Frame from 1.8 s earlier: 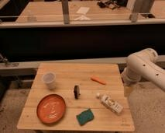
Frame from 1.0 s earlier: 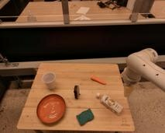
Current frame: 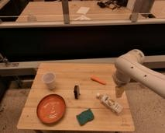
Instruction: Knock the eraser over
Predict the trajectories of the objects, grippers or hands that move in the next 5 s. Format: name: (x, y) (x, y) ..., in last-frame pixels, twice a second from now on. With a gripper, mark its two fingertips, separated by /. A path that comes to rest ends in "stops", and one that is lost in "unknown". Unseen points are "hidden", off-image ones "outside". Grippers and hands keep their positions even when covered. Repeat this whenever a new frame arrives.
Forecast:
robot's right gripper: (118, 98)/(113, 79) (111, 98)/(105, 80) (105, 98)/(100, 80) (99, 99)/(93, 81) (93, 98)/(87, 81) (90, 98)/(84, 81) (88, 97)/(82, 81) (87, 97)/(81, 81) (86, 96)/(80, 81) (86, 96)/(79, 81) (85, 96)/(79, 80)

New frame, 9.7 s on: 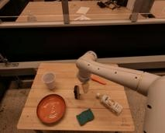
robot's right gripper: (86, 93)/(78, 79) (85, 93)/(77, 79) (85, 93)/(77, 79) (85, 93)/(77, 79) (85, 93)/(76, 79) (83, 91)/(77, 82) (81, 90)/(77, 83) (79, 88)/(78, 86) (78, 88)/(77, 86) (78, 89)/(76, 87) (77, 90)/(76, 88)

